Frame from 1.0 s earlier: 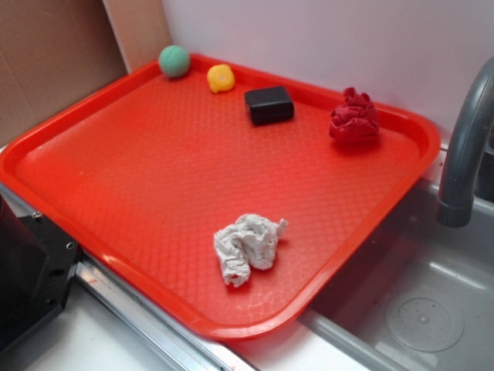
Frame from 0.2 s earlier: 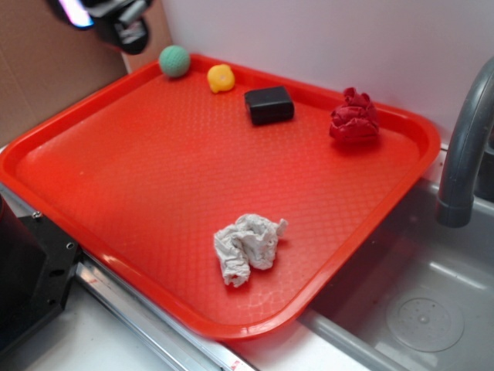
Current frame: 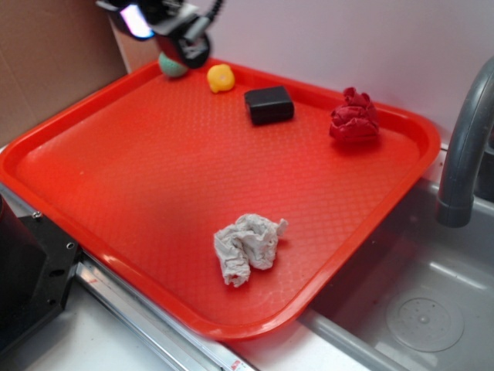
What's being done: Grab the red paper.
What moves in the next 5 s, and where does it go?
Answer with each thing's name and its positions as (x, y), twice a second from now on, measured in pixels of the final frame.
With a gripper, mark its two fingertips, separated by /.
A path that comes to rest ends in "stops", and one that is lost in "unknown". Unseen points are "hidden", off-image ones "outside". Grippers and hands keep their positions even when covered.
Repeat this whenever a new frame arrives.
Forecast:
crumpled red paper: (354, 118) (354, 118) hidden hidden (384, 124) (382, 132) (384, 130) (384, 129) (385, 126) (332, 100) (206, 60)
black robot gripper: (122, 31)/(179, 63) (245, 65)/(299, 97) (323, 121)/(374, 155) (301, 102)/(335, 124) (269, 71)/(293, 85) (284, 81)/(321, 99) (320, 112)/(368, 138) (345, 124)/(392, 153) (359, 130)/(394, 152) (303, 104)/(337, 123) (179, 62)/(219, 76)

